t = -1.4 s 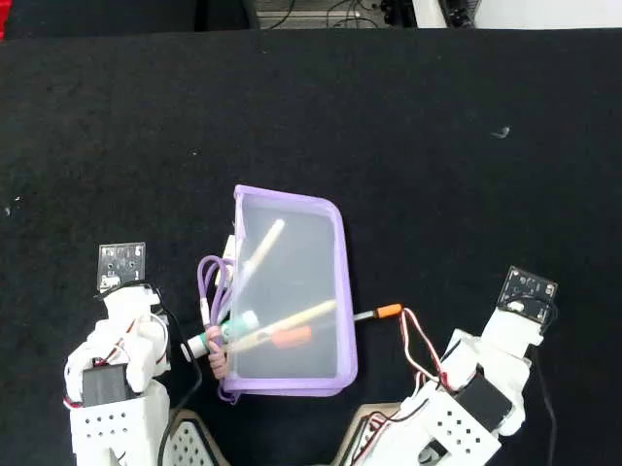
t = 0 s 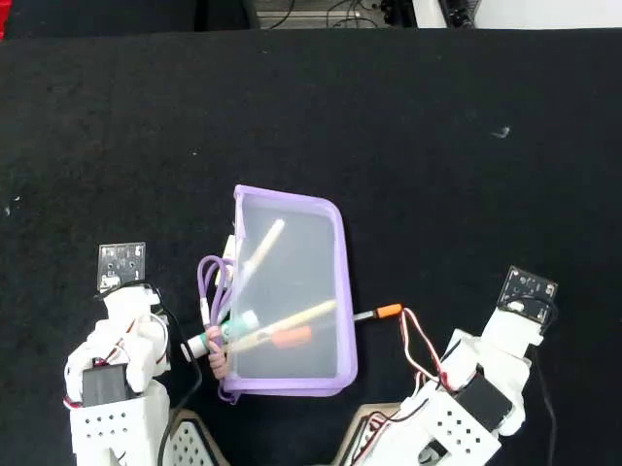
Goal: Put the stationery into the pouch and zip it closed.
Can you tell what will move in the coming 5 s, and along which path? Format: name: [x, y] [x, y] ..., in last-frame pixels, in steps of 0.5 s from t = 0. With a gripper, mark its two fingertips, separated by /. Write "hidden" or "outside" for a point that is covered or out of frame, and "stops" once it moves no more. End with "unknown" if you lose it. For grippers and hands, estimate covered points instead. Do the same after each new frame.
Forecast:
purple mesh zipper pouch: [290, 293] [290, 293] [290, 293] [290, 293] [290, 293] [290, 293] [301, 291] [374, 287] stops
right gripper: [498, 335]/[507, 339] [466, 302]/[478, 303] [435, 269]/[449, 267] [404, 236]/[420, 231] [289, 261]/[306, 243] [224, 296]/[240, 269] [243, 317]/[256, 291] [317, 283]/[328, 264] [250, 335]/[269, 304] [247, 339]/[266, 312] [243, 340]/[260, 318]

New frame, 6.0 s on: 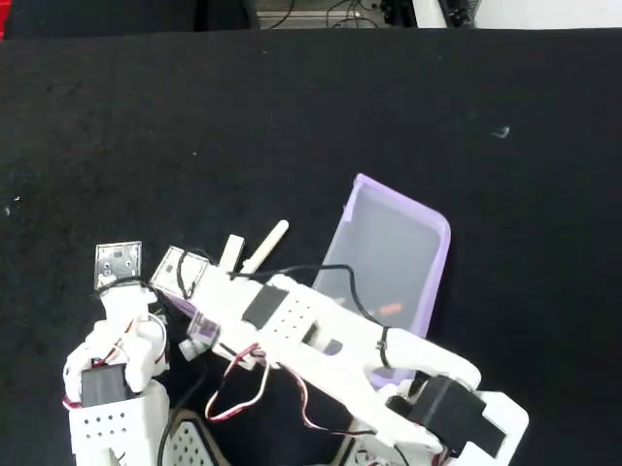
purple mesh zipper pouch: [372, 286] [364, 254] [358, 244] [371, 262] [373, 255] [378, 248] [390, 246] [394, 245] [399, 241] stops
left gripper: [126, 316]/[136, 316] [128, 316]/[137, 316] [128, 317]/[138, 317] [128, 317]/[138, 317] [128, 317]/[138, 317] [127, 317]/[137, 317] [136, 316]/[145, 317] [178, 313]/[188, 317] [211, 304]/[225, 314] [236, 291]/[257, 309] [251, 274]/[282, 299]
right gripper: [231, 334]/[240, 325] [240, 247]/[249, 238] [253, 217]/[261, 208] [257, 274]/[265, 264] [292, 269]/[304, 257] [315, 257]/[331, 244] [333, 248]/[350, 236] [324, 243]/[340, 233] [330, 239]/[346, 230] stops

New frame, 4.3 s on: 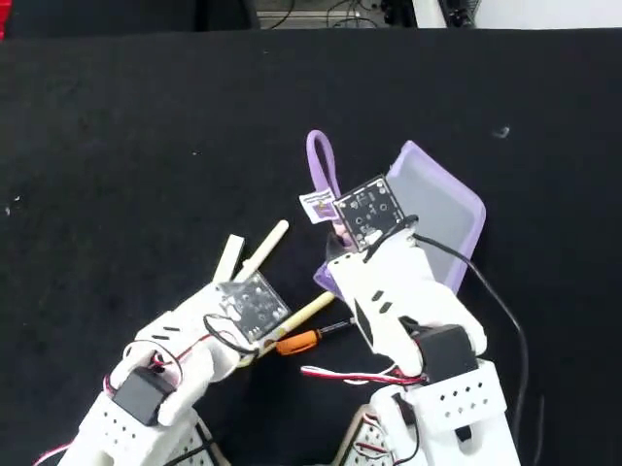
purple mesh zipper pouch: [402, 239] [402, 239] [402, 239] [402, 239] [403, 238] [403, 238] [404, 237] [413, 233] [414, 219] [399, 212] [387, 213]
green and white glue stick: [218, 334] [221, 338] [225, 343] stops
left gripper: [230, 298]/[247, 313] [245, 281]/[272, 303] [259, 263]/[298, 294] [272, 248]/[318, 285] [277, 242]/[321, 280] [281, 236]/[324, 274] [285, 236]/[325, 273] [294, 238]/[335, 274] [303, 231]/[327, 249] [299, 218]/[308, 224] [291, 211]/[298, 218]
right gripper: [334, 236]/[350, 228] [334, 236]/[350, 228] [334, 236]/[350, 228] [334, 236]/[350, 228] [334, 236]/[350, 228] [334, 236]/[350, 228] [334, 236]/[350, 228] [334, 236]/[350, 228] [334, 235]/[352, 227] [351, 233]/[378, 221] [364, 229]/[398, 216]

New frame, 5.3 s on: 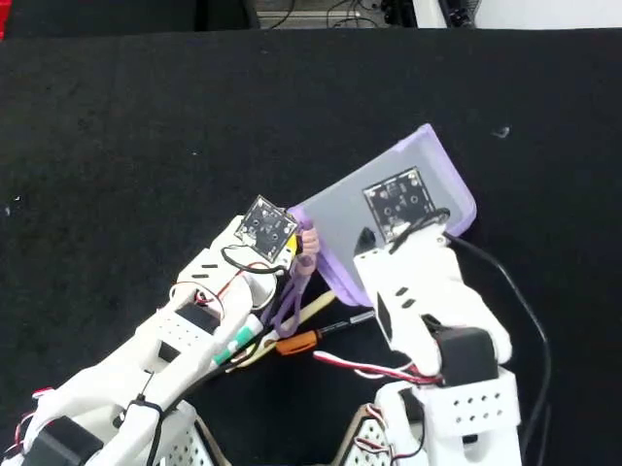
purple mesh zipper pouch: [384, 212] [384, 212] [384, 212] [388, 216] [392, 221] [396, 224] [400, 225] stops
left gripper: [288, 210]/[295, 217] [288, 210]/[295, 217] [288, 210]/[295, 217] [285, 208]/[293, 214] [278, 208]/[286, 213] [258, 214]/[271, 222] [268, 210]/[295, 231] [277, 210]/[314, 239] [285, 216]/[323, 248] [286, 223]/[324, 257] [287, 230]/[325, 265]
right gripper: [366, 227]/[401, 215] [313, 242]/[347, 224] [297, 248]/[325, 234] [303, 254]/[322, 242] [312, 261]/[326, 250] [336, 266]/[349, 256] [349, 266]/[361, 257] [357, 266]/[369, 258] stops

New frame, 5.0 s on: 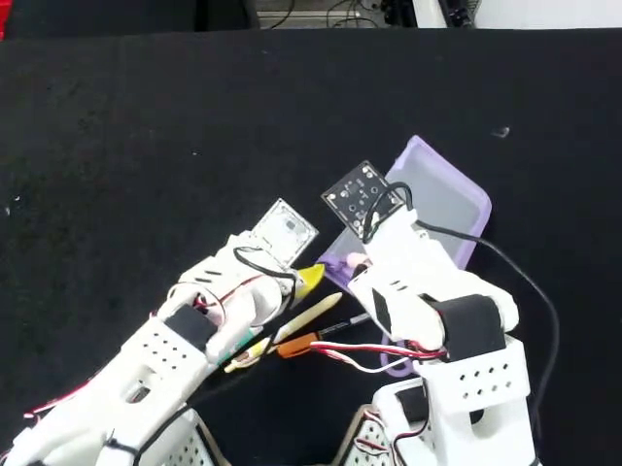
purple mesh zipper pouch: [404, 226] [407, 226] [411, 225] [413, 224] [416, 220] [422, 216] [404, 192] [385, 169] [367, 146] [363, 143] [365, 150]
left gripper: [287, 230]/[325, 265] [290, 231]/[328, 266] [294, 233]/[332, 268] [298, 231]/[336, 265] [303, 223]/[341, 255] [336, 241]/[348, 250] [321, 216]/[331, 224] [305, 191]/[314, 198] [290, 166]/[297, 172] [286, 164]/[296, 168] [292, 157]/[303, 161]
right gripper: [359, 267]/[370, 258] [359, 267]/[370, 258] [359, 267]/[370, 258] [359, 267]/[370, 258] [359, 267]/[370, 258] [359, 267]/[370, 258] [354, 254]/[374, 245] [350, 241]/[377, 231] [345, 228]/[381, 217] [331, 224]/[368, 213] [318, 236]/[356, 221]

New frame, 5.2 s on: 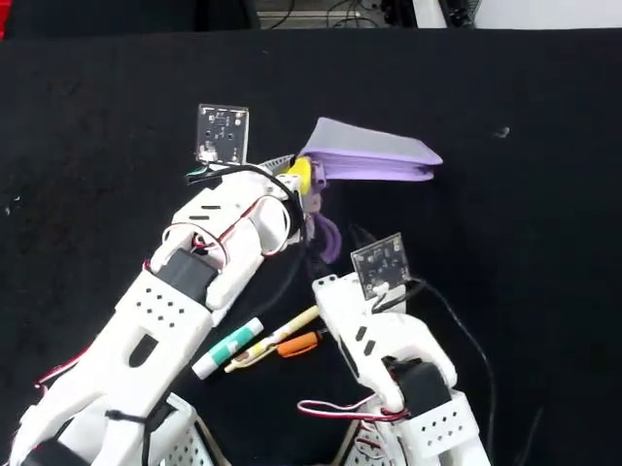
purple mesh zipper pouch: [367, 154] [373, 172] [373, 179] [366, 177] [357, 177] [349, 177] [347, 179] [351, 184] [364, 195] [379, 201] [392, 194]
left gripper: [295, 154]/[306, 157] [298, 155]/[308, 157] [297, 156]/[306, 159] [289, 158]/[298, 161] [280, 154]/[289, 157] [272, 150]/[280, 153] [264, 146]/[272, 148] [267, 149]/[278, 152] [285, 162]/[305, 169] [308, 174]/[334, 185] [330, 179]/[358, 191]
right gripper: [313, 243]/[351, 225] [311, 227]/[344, 209] [309, 214]/[337, 196] [315, 209]/[341, 194] [328, 205]/[351, 194] [350, 202]/[370, 194] [405, 201]/[427, 192] [438, 201]/[461, 192] stops

